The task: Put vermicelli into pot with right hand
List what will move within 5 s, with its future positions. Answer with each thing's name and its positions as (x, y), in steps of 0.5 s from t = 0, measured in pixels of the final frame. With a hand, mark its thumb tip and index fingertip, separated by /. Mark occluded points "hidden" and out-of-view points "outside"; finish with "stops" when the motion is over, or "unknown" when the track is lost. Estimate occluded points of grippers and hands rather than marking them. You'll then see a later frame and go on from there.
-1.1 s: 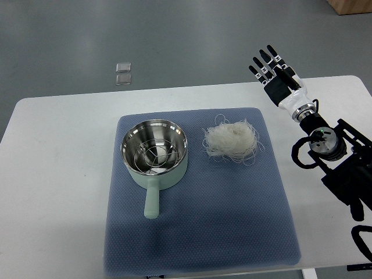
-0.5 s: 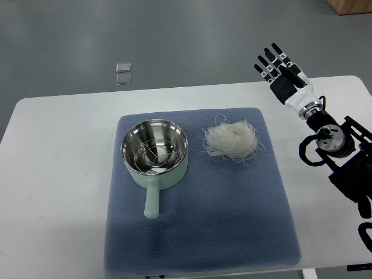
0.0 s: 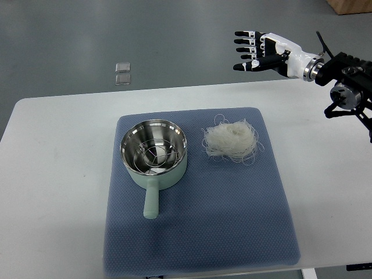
white vermicelli bundle: (231, 141) (231, 141) (231, 141) (232, 141) (232, 142) (225, 128) (204, 92) (176, 91) (152, 125) (154, 133) (153, 140)
right robot hand: (234, 67)/(235, 33) (255, 103)/(225, 76) (246, 130)/(219, 104) (243, 136)/(221, 111) (239, 143)/(223, 119) (229, 133)/(215, 108) (209, 97)/(191, 68) (180, 95)/(159, 66) (157, 127)/(137, 101) (160, 133)/(141, 107) (161, 141)/(141, 116)

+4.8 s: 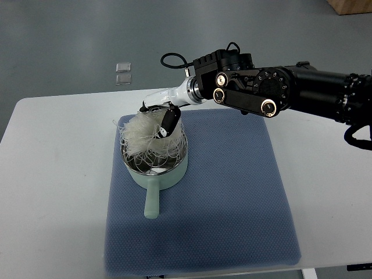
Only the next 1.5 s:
white vermicelli bundle: (152, 137) (153, 145) (154, 148) (154, 149)
right robot hand: (158, 137)/(140, 111) (164, 148)/(141, 124) (137, 120)/(115, 83) (206, 82)/(194, 45)

